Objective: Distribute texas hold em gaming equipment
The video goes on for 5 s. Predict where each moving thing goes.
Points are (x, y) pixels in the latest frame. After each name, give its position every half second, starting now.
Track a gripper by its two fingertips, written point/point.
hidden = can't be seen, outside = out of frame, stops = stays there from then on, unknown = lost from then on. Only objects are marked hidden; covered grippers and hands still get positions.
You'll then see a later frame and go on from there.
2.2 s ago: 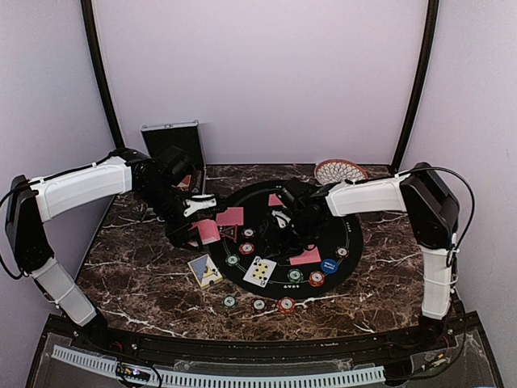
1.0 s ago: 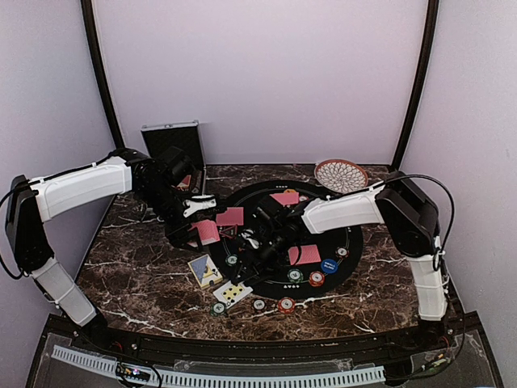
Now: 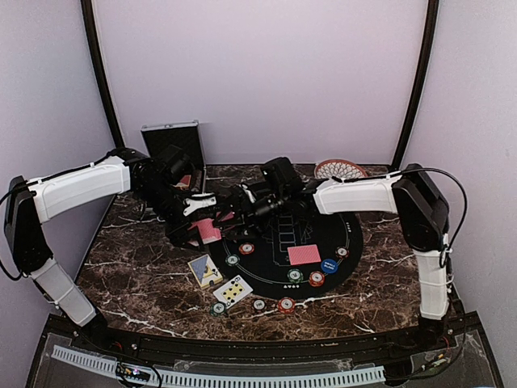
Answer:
red-backed playing card: (205, 230) (207, 228) (208, 227) (211, 226) (212, 224) (213, 222) (213, 222) (213, 222) (213, 223) (212, 221) (215, 219)
robot's right gripper: (214, 225)/(227, 238) (199, 228)/(211, 242) (204, 228)/(215, 242) (212, 226)/(219, 235) (217, 225)/(221, 230) (220, 223)/(222, 226) (220, 225)/(225, 230) (221, 224)/(224, 228) (221, 226)/(222, 227) (227, 221)/(228, 222) (227, 220)/(227, 220)

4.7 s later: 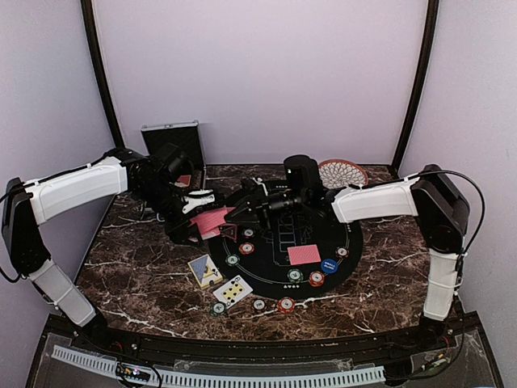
red-backed playing card: (212, 219) (217, 219) (276, 229) (298, 249) (304, 255) stops
robot's right gripper: (227, 219)/(227, 220) (238, 222)/(238, 222) (293, 231)/(293, 231) (315, 253)/(315, 253) (319, 247)/(329, 252) (286, 215)/(308, 227) (220, 216)/(237, 234) (204, 221)/(219, 238) (195, 222)/(208, 237) (208, 220)/(218, 231) (213, 220)/(218, 226)

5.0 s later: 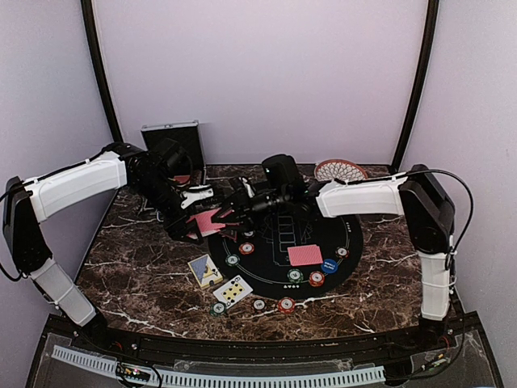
red-backed ace of spades: (210, 221) (211, 221) (213, 220) (237, 208) (262, 192) hidden hidden (266, 225) stops
robot's right gripper: (214, 220)/(218, 225) (219, 222)/(221, 224) (219, 219)/(219, 219) (253, 206)/(253, 207) (284, 188)/(284, 188) (282, 204)/(282, 203) (269, 220)/(269, 220) (262, 234)/(275, 212) (275, 189)/(304, 178) (271, 224)/(293, 224) (265, 241)/(285, 237)

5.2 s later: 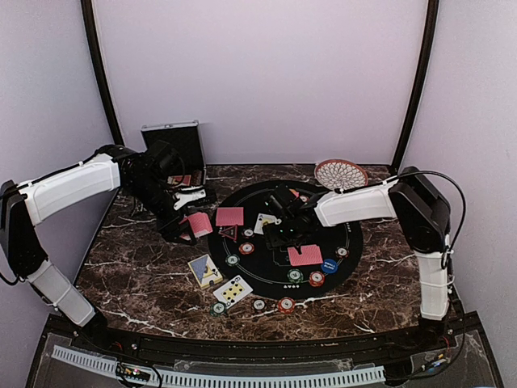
robot's right gripper: (268, 240)/(287, 235) (273, 237)/(291, 230) (274, 234)/(292, 227) (280, 228)/(298, 222) (287, 218)/(303, 215) (293, 215)/(299, 215) (286, 207)/(291, 208) (289, 211)/(300, 213) (244, 209)/(263, 222) (215, 211)/(230, 229) (203, 211)/(217, 229)

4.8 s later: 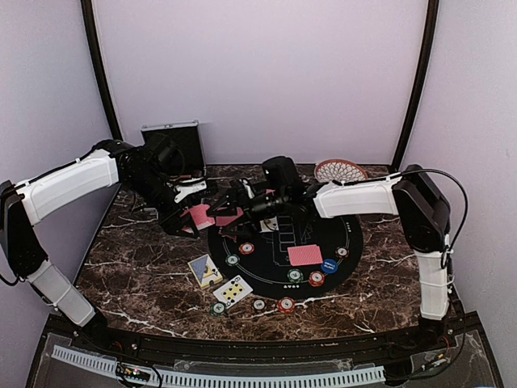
red-backed number card: (199, 217) (199, 217) (199, 218) (201, 218) (205, 217) (205, 217) (206, 216) (243, 202) (283, 190) (275, 213) hidden
robot's right gripper: (208, 214)/(222, 232) (196, 214)/(210, 233) (189, 219)/(202, 238) (200, 217)/(210, 233) (206, 218)/(212, 227) (214, 219)/(216, 222) (218, 218)/(218, 218) (251, 190)/(251, 190) (291, 186)/(292, 186) (285, 207)/(285, 207) (273, 223)/(278, 216)

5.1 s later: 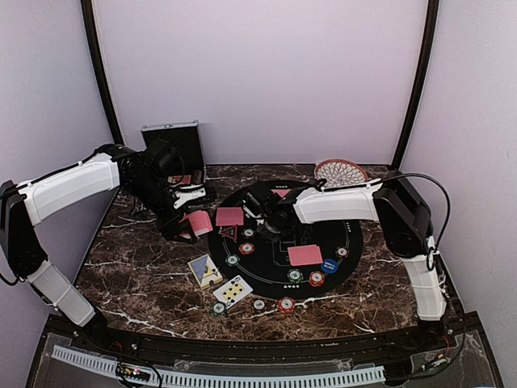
red-backed playing card: (196, 221) (197, 221) (197, 221) (197, 221) (198, 220) (199, 219) (199, 221) (204, 220) (206, 218) (212, 213) (271, 189)
robot's right gripper: (272, 226)/(278, 216) (268, 186)/(296, 176) (247, 205)/(268, 216) (215, 215)/(230, 232) (203, 210)/(216, 230) (192, 214)/(205, 234) (195, 223)/(207, 241) (207, 221)/(212, 230) (213, 219)/(214, 222) (223, 212)/(223, 212) (271, 192)/(271, 192)

